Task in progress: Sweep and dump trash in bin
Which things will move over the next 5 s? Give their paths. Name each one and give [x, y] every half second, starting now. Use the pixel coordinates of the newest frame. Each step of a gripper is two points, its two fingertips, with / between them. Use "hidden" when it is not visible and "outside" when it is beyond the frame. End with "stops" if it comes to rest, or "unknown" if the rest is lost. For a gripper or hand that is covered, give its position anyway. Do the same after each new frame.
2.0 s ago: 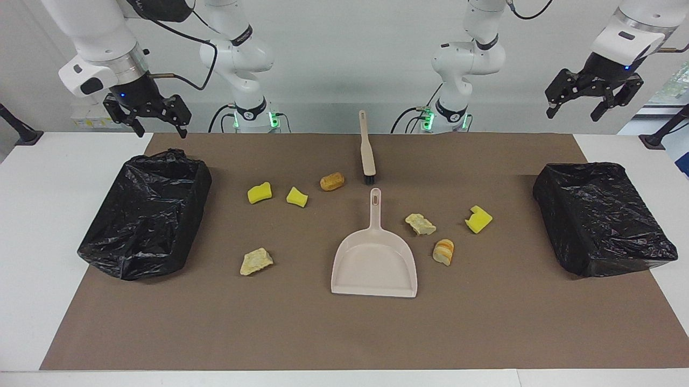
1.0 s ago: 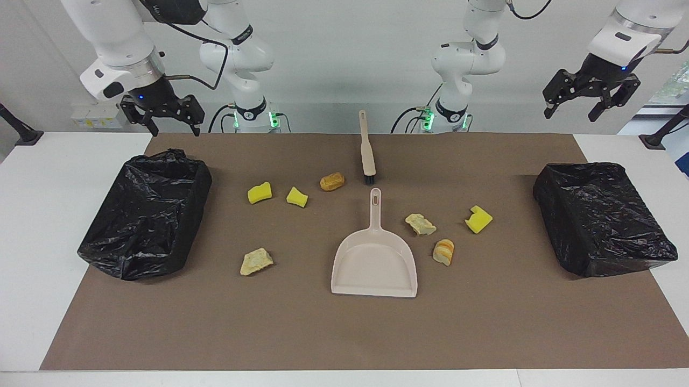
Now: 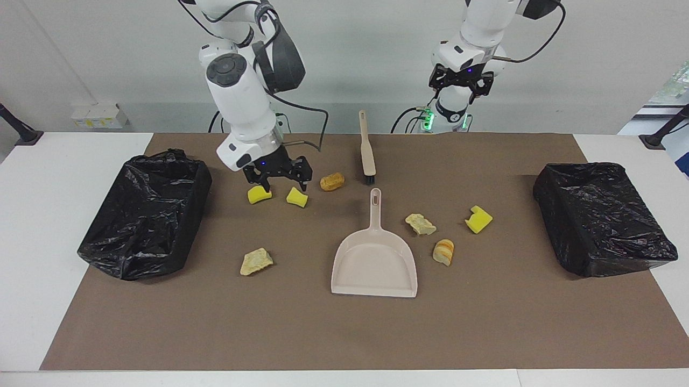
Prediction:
beige dustpan: [374, 258] [374, 258] [374, 258] [374, 258] [372, 258] [364, 263] [356, 264] [346, 254] [341, 230] [344, 216] [350, 216]
beige hand brush: [367, 148] [367, 148] hidden hidden hidden hidden hidden [385, 162] [445, 181] [509, 200] [513, 218]
robot's left gripper: [437, 97]/[469, 102] [401, 105]/[429, 108] [379, 113]/[406, 116] [360, 121]/[385, 123] [354, 125]/[378, 126] [355, 127]/[376, 128] [361, 128]/[367, 128] [379, 136]/[386, 136] [432, 150]/[440, 149] [492, 169]/[500, 168] [501, 186]/[508, 186]
robot's right gripper: [271, 191]/[305, 190] [318, 205]/[351, 205] [352, 219]/[382, 223] [364, 212]/[391, 214] [366, 213]/[379, 214] [357, 216]/[368, 216] [318, 228]/[328, 224] [299, 227]/[306, 219] [295, 223]/[297, 213] [301, 214]/[302, 204] [310, 207]/[311, 198]

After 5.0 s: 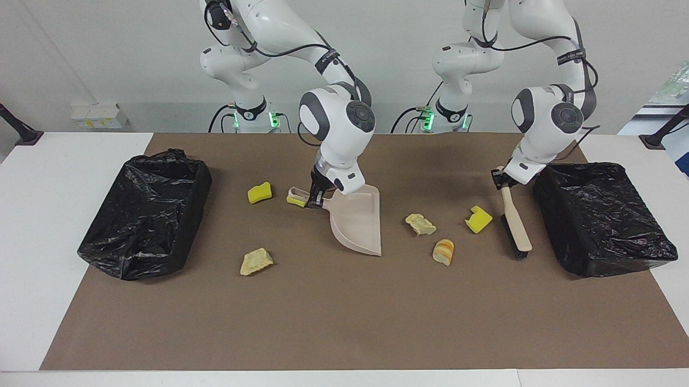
beige hand brush: [514, 219] [484, 226] [444, 227] [407, 216] [382, 199] [405, 185] [445, 185] [440, 194] [411, 204] [388, 201] [382, 197]
notched yellow sponge piece: [478, 219] [461, 217] [435, 213] [423, 206] [421, 206] [421, 206] [421, 206] [421, 206] [402, 212] [365, 201] [361, 198]
pale crusty bread piece: [420, 224] [420, 224] [414, 222] [387, 212] [367, 201] [381, 208] [397, 211] [397, 211] [387, 207] [357, 191] [350, 191]
orange striped croissant piece: [444, 252] [441, 252] [429, 250] [391, 238] [357, 221] [361, 225] [367, 229] [367, 229] [363, 223] [353, 215] [350, 215]
robot's left gripper: [500, 188]/[507, 187] [477, 196]/[484, 196] [437, 197]/[445, 197] [400, 185]/[407, 186] [372, 172]/[379, 173] [398, 153]/[405, 153] [430, 155]/[437, 154] [422, 168]/[429, 166] [392, 179]/[399, 177] [371, 173]/[378, 172] [364, 169]/[371, 168]

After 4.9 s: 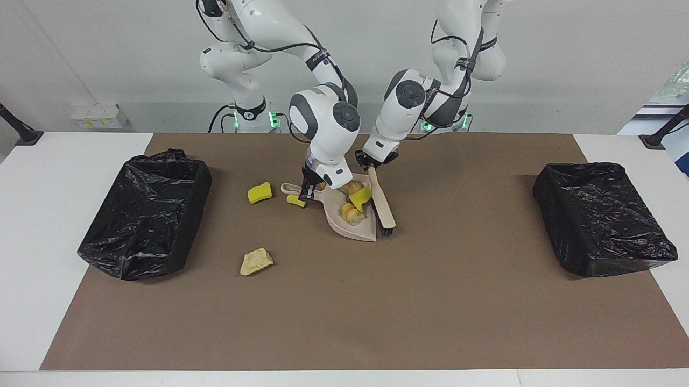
beige dustpan: [344, 205] [340, 211] [331, 210] [295, 199] [229, 201] [174, 197] [128, 186] [106, 183] [103, 181] [139, 181] [198, 189]
beige hand brush: [380, 198] [387, 194] [405, 180] [393, 164] [376, 150] [369, 146] stops
notched yellow sponge piece: [361, 198] [361, 201] [352, 199] [319, 186] [256, 192] [204, 189] [164, 180] [174, 197] [179, 198] hidden hidden
pale crusty bread piece: [352, 189] [341, 197] [334, 195] [300, 183] [238, 185] [185, 180] [144, 170] [141, 176] [166, 191] hidden hidden
orange striped croissant piece: [351, 213] [348, 221] [340, 220] [306, 209] [238, 212] [182, 207] [139, 196] [131, 202] [162, 216] hidden [166, 220]
robot's left gripper: [365, 170]/[372, 169] [372, 167]/[379, 166] [393, 150]/[401, 149] [383, 136]/[390, 135] [364, 123]/[371, 122] [359, 123]/[366, 123] [357, 126]/[363, 126] [355, 127]/[366, 127] [369, 138]/[395, 139] [450, 151]/[481, 153] [514, 128]/[551, 131]
robot's right gripper: [302, 201]/[303, 192] [296, 206]/[298, 197] [285, 205]/[287, 197] [245, 195]/[247, 186] [172, 192]/[177, 183] [115, 184]/[122, 175] [57, 165]/[65, 156] [33, 154]/[42, 145] [41, 146]/[50, 138] [63, 148]/[72, 141] [138, 161]/[146, 154]

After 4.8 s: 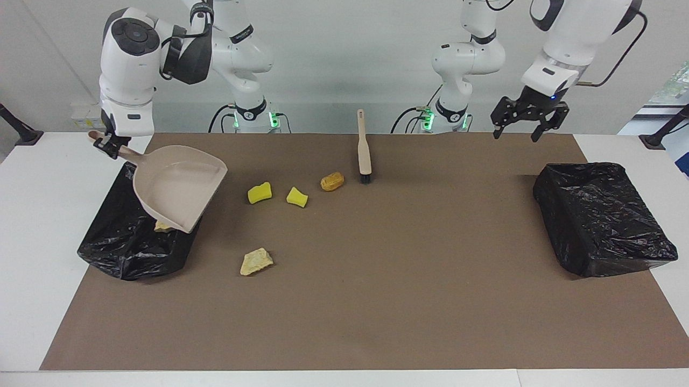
beige dustpan: [175, 184] [237, 197] [289, 211] [326, 218] [351, 238] [372, 242] [379, 239] stops
robot's left gripper: [500, 136]/[535, 139] [523, 129]/[562, 132] [528, 133]/[567, 135] [541, 133]/[580, 133] [539, 132]/[578, 133] [541, 122]/[581, 123] [539, 121]/[579, 121] [531, 118]/[571, 119] [472, 142]/[509, 145] [414, 161]/[447, 164] [370, 180]/[400, 182]
robot's right gripper: [113, 157]/[122, 149] [181, 167]/[190, 160] [253, 173]/[263, 169] [310, 173]/[320, 172] [351, 193]/[361, 194] [368, 197]/[378, 197] [364, 191]/[383, 191] [360, 164]/[388, 162] [356, 140]/[381, 139] [353, 125]/[375, 128] [354, 128]/[369, 130]

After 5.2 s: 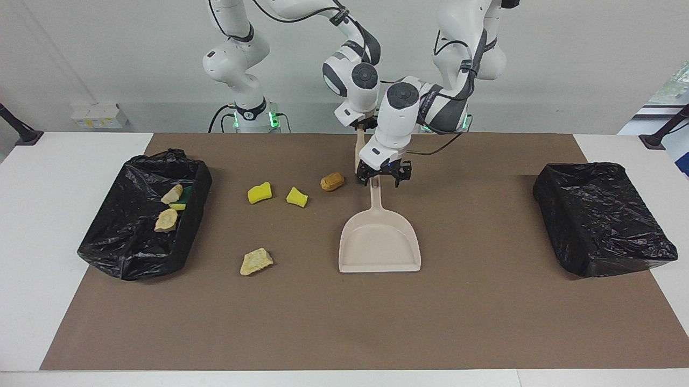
beige dustpan: [379, 239] [379, 239] [379, 239] [376, 233] [374, 223] [373, 202] [368, 187] [368, 188] [368, 188] [366, 191] [366, 195]
beige hand brush: [361, 149] [346, 154] [319, 150] [287, 164] [252, 176] [244, 179] [257, 176] [290, 178] [324, 179] [339, 172] [308, 170]
yellow sponge piece: [259, 192] [259, 192] [259, 192] [259, 192] [259, 192] [262, 192] [272, 190] [305, 191] [339, 191] [359, 181] [359, 183]
small yellow sponge piece: [297, 197] [297, 197] [297, 197] [296, 197] [293, 199] [293, 199] [293, 199] [315, 205] [337, 210] [350, 202] [349, 207]
golden brown nugget: [333, 182] [329, 182] [312, 179] [309, 189] [308, 189] [308, 189] [308, 189] [331, 196] [354, 202] [369, 206] [372, 212]
robot's left gripper: [366, 185]/[395, 186] [366, 189]/[391, 190] [366, 191]/[387, 192] [378, 193]/[387, 195] [397, 181]/[406, 186] [407, 163]/[414, 169] [405, 157]/[410, 164] [404, 161]/[409, 168] [406, 164]/[411, 171] [406, 167]/[410, 174] [405, 171]/[409, 178]
robot's right gripper: [357, 129]/[365, 130] [346, 132]/[353, 132] [317, 124]/[324, 125] [296, 137]/[304, 138] [252, 147]/[260, 148] [239, 148]/[247, 150] [258, 149]/[265, 150] [292, 151]/[299, 154] [328, 154]/[335, 155] [329, 148]/[335, 146] [291, 137]/[298, 135]

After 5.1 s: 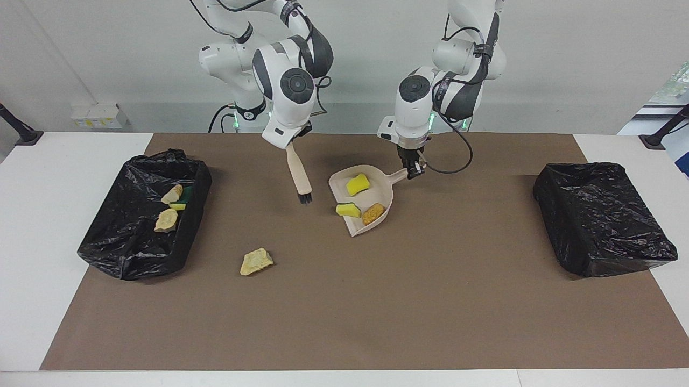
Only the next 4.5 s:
beige hand brush: [298, 170] [259, 205] [243, 236] [264, 242] [301, 221] [302, 215] [306, 216] [334, 196] [337, 189] [306, 198]
yellow sponge piece: [357, 184] [359, 185] [360, 187] [361, 188] [361, 188] [361, 188] [361, 188] [364, 186] [370, 186] [375, 188]
small yellow sponge piece: [348, 210] [349, 212] [351, 214] [352, 215] [353, 215] [354, 214] [360, 210] [374, 201] [385, 198] [388, 201]
golden brown nugget: [372, 214] [375, 215] [378, 217] [379, 218] [379, 218] [379, 218] [379, 218] [379, 218] [381, 219] [385, 221]
flat pale bread chunk: [256, 261] [256, 261] [257, 261] [272, 254] [311, 235] [331, 223] [339, 218] [356, 208] [366, 205] [368, 208]
robot's left gripper: [406, 171]/[410, 178] [407, 172]/[411, 179] [408, 173]/[413, 180] [408, 173]/[413, 180] [408, 173]/[413, 180] [408, 173]/[413, 180] [408, 173]/[413, 180] [408, 173]/[413, 180] [413, 176]/[418, 183] [419, 179]/[423, 186]
robot's right gripper: [282, 142]/[290, 140] [239, 171]/[248, 171] [231, 209]/[240, 210] [249, 215]/[257, 215] [296, 191]/[303, 189] [267, 186]/[275, 183] [276, 198]/[283, 194] [308, 175]/[314, 170] [316, 165]/[321, 160] [282, 175]/[290, 171]

